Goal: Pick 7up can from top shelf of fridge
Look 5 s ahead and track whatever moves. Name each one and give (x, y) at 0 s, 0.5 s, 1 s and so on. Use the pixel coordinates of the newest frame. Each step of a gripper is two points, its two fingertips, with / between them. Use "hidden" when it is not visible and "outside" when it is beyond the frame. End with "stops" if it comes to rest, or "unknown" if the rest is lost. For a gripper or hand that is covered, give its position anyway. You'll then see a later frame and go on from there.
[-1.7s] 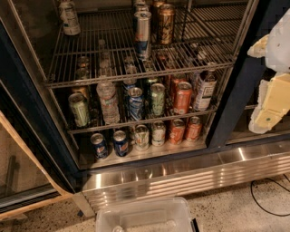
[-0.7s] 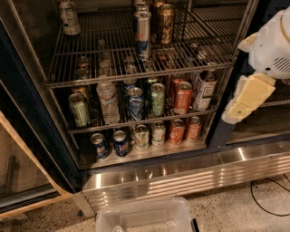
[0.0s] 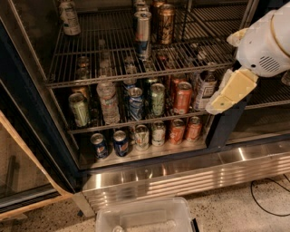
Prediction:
robot gripper with yellow fingers: (208, 110)/(227, 39) (194, 100)/(226, 33) (178, 86)/(222, 23) (160, 70)/(217, 12) (152, 65)/(213, 8) (143, 65)/(206, 10) (133, 59)/(200, 10) (126, 53)/(195, 7) (116, 50)/(184, 6) (98, 40)/(169, 1) (74, 30)/(147, 0)

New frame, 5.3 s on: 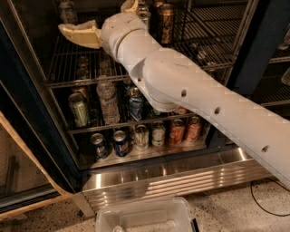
robot gripper with yellow fingers: (59, 26)/(133, 0) (57, 26)/(132, 0) (47, 25)/(123, 0) (21, 14)/(103, 1) (12, 11)/(97, 2) (16, 19)/(99, 14) (21, 25)/(101, 21) (27, 25)/(105, 22) (33, 25)/(108, 23) (37, 19)/(110, 16) (37, 16)/(108, 10)

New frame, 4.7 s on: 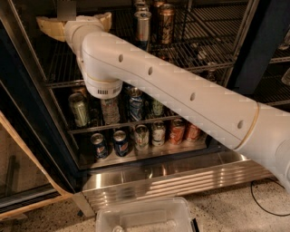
robot gripper with yellow fingers: (37, 18)/(109, 13) (37, 15)/(107, 8) (37, 13)/(104, 6) (39, 14)/(104, 5) (41, 14)/(104, 4) (51, 9)/(92, 4) (54, 6)/(86, 2) (51, 5)/(82, 1) (46, 10)/(77, 5) (43, 11)/(75, 5) (42, 11)/(73, 5)

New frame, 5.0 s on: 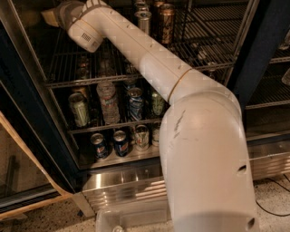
robot gripper with yellow fingers: (42, 11)/(73, 5) (42, 8)/(72, 1) (42, 6)/(72, 0) (40, 6)/(71, 1) (39, 8)/(71, 2) (39, 9)/(71, 4) (39, 11)/(72, 5) (41, 14)/(73, 8) (43, 19)/(75, 13) (44, 22)/(77, 15) (50, 15)/(82, 10)

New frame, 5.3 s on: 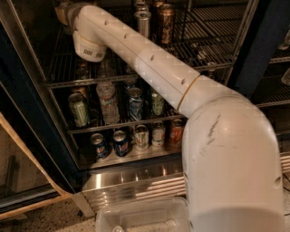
robot gripper with yellow fingers: (56, 7)/(88, 4) (63, 2)/(95, 1) (49, 0)/(101, 0) (45, 5)/(102, 0) (44, 10)/(103, 4) (53, 10)/(94, 6) (57, 10)/(92, 6) (55, 11)/(89, 8) (53, 13)/(87, 9) stops

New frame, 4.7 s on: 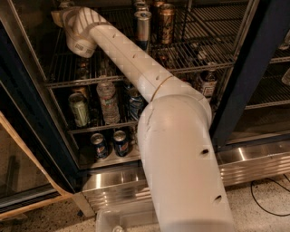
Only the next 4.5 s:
robot gripper with yellow fingers: (52, 12)/(85, 9) (53, 13)/(86, 10) (54, 13)/(86, 10) (54, 13)/(86, 10) (54, 13)/(86, 10) (58, 12)/(81, 10) stops

